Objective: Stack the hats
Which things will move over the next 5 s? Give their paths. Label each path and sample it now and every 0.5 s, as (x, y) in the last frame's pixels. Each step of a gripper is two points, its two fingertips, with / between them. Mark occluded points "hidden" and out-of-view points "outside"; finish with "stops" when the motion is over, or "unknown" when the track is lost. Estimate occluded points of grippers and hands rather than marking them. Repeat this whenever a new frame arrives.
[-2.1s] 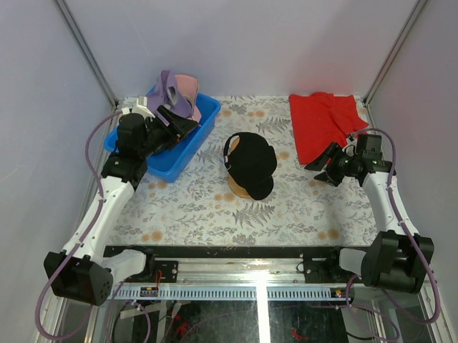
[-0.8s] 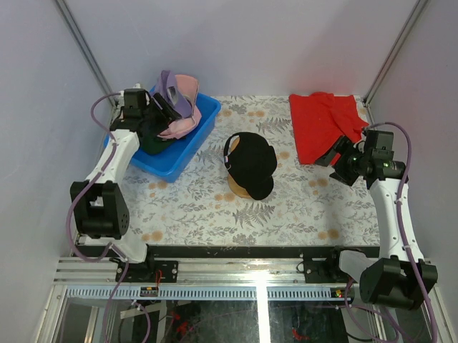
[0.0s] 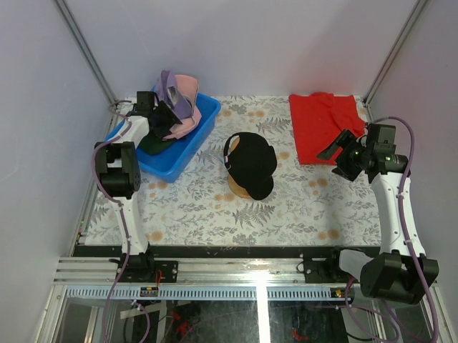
pink cap: (182, 107) (182, 108) (182, 100) (180, 118) (175, 129) (169, 139) (165, 147) stops
purple cap: (170, 97) (171, 96) (170, 87) (169, 101) (168, 111) (170, 114) stops
robot's left gripper: (169, 131)/(177, 123) (175, 131)/(182, 124) (183, 116)/(183, 116) (180, 106)/(180, 106) (166, 105)/(166, 100) (151, 116)/(153, 106) (144, 134)/(152, 126) (153, 158)/(163, 150) (159, 161)/(169, 152) (163, 154)/(172, 147) (171, 145)/(171, 145)
robot's right gripper: (318, 156)/(333, 169) (318, 156)/(333, 170) (319, 156)/(333, 170) (316, 155)/(329, 168) (314, 155)/(328, 169) (313, 160)/(327, 173) (312, 165)/(326, 178) (308, 168)/(325, 182) (308, 167)/(325, 180) (308, 166)/(325, 180) (308, 163)/(325, 178)

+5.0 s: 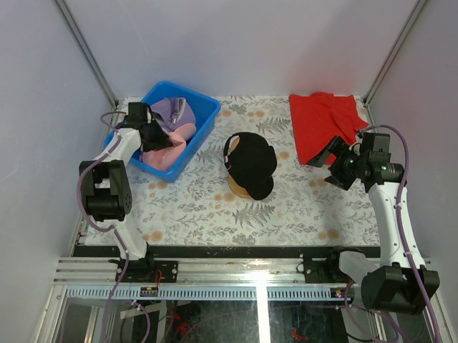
pink cap: (165, 147) (166, 148) (166, 148) (166, 148) (166, 148) (166, 148) (166, 144) (163, 131) (164, 122) (175, 115) (190, 118)
purple cap: (171, 116) (171, 116) (171, 116) (171, 116) (171, 116) (171, 116) (168, 114) hidden hidden (170, 127) (172, 127)
robot's left gripper: (170, 144)/(170, 144) (148, 135)/(152, 130) (152, 137)/(162, 132) (164, 149)/(179, 145) (163, 154)/(178, 150) (166, 151)/(181, 148) (179, 150)/(180, 150) (176, 135)/(177, 135) (173, 108)/(173, 108) (180, 93)/(180, 93) (187, 91)/(187, 91)
robot's right gripper: (308, 163)/(325, 178) (301, 162)/(318, 177) (298, 165)/(316, 179) (299, 168)/(317, 180) (299, 167)/(317, 180) (299, 167)/(317, 180) (298, 167)/(316, 180) (297, 164)/(315, 178) (294, 154)/(310, 167) (287, 123)/(299, 128) (279, 112)/(272, 112)

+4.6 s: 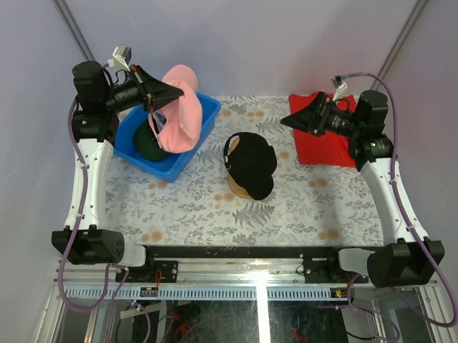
pink cap: (177, 113) (194, 119) (197, 133) (198, 136) (192, 139) (198, 126) (204, 122) (245, 90) (260, 82) (261, 86) (262, 91)
robot's left gripper: (181, 90)/(181, 90) (189, 96)/(189, 96) (189, 109)/(189, 109) (187, 109)/(187, 108) (187, 108)/(186, 108) (189, 99)/(189, 99) (181, 95)/(178, 85) (207, 146)/(210, 139) (211, 150)/(217, 147) (219, 150)/(225, 148) (223, 151)/(229, 148)
robot's right gripper: (282, 120)/(290, 124) (279, 111)/(270, 110) (257, 116)/(248, 109) (234, 113)/(229, 106) (223, 121)/(218, 114) (228, 128)/(228, 128) (244, 120)/(244, 120) (297, 88)/(297, 88) (303, 87)/(303, 87) (302, 97)/(302, 97) (302, 99)/(302, 99)

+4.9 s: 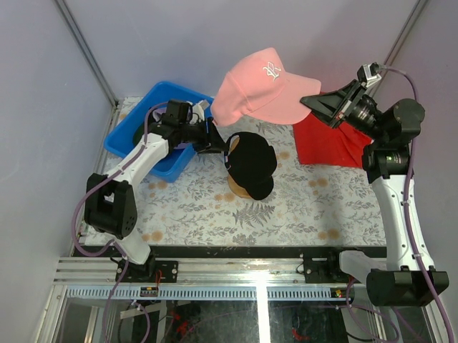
pink cap: (262, 90) (262, 97) (260, 109) (254, 129) (251, 147) (251, 152) (253, 159) (253, 168) stops
robot's left gripper: (222, 151)/(228, 148) (228, 147)/(234, 145) (231, 155)/(231, 155) (227, 166)/(227, 166) (228, 165)/(228, 165) (228, 165)/(228, 165) (226, 170)/(226, 170) (226, 172)/(226, 172) (216, 171)/(218, 170) (207, 165)/(212, 161) (219, 171)/(224, 166)
robot's right gripper: (302, 99)/(302, 99) (300, 105)/(300, 105) (297, 115)/(297, 115) (288, 132)/(288, 132) (283, 149)/(283, 149) (282, 157)/(282, 157) (287, 158)/(287, 158) (287, 176)/(287, 176) (288, 172)/(288, 172) stops

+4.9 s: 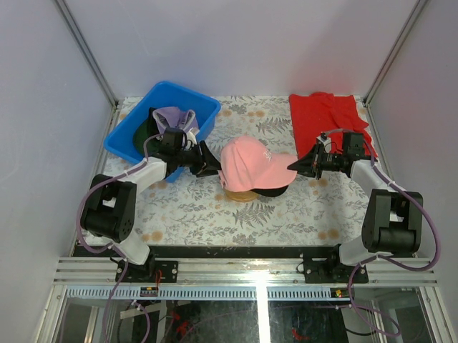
purple cap: (175, 127) (175, 127) (175, 127) (175, 127) (175, 127) (175, 127) (175, 127) (175, 127) (175, 127) (177, 127) (172, 116)
black cap: (253, 168) (253, 168) (252, 168) (251, 168) (245, 167) stops
robot's left gripper: (219, 171)/(223, 167) (221, 170)/(227, 166) (223, 175)/(226, 173) (222, 173)/(225, 171) (219, 168)/(225, 164) (217, 161)/(223, 157) (198, 156)/(205, 150) (162, 137)/(170, 129) (159, 138)/(168, 131) (160, 132)/(165, 128) (159, 123)/(160, 122)
robot's right gripper: (288, 169)/(288, 169) (288, 169)/(288, 169) (288, 170)/(289, 173) (290, 178)/(293, 182) (292, 178)/(295, 183) (293, 177)/(296, 182) (293, 177)/(297, 182) (292, 169)/(302, 179) (293, 166)/(303, 176) (294, 161)/(303, 173) (296, 141)/(307, 148)

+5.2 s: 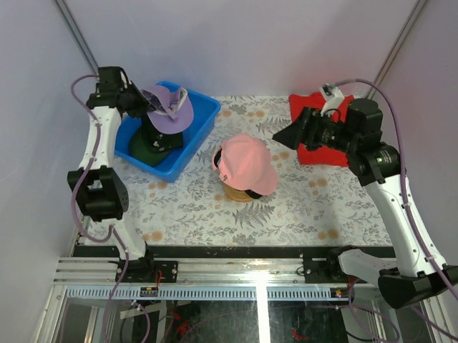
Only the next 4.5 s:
purple cap: (169, 109) (172, 121) (179, 136) (180, 137) (182, 139) (206, 121) (239, 93) (227, 104) (222, 99) (222, 104)
robot's left gripper: (152, 109)/(152, 109) (156, 119)/(156, 119) (164, 137)/(164, 137) (166, 141)/(166, 141) (167, 139)/(167, 139) (152, 121)/(162, 97) (157, 137)/(166, 114) (175, 125)/(179, 102) (172, 117)/(174, 98) (174, 111)/(182, 100)
robot's right gripper: (274, 135)/(288, 135) (211, 167)/(230, 146) (182, 189)/(193, 161) (174, 175)/(184, 150) (188, 152)/(188, 152) (195, 143)/(195, 143) (260, 100)/(260, 100) (243, 105)/(243, 105) (242, 98)/(242, 98) (242, 104)/(242, 104)

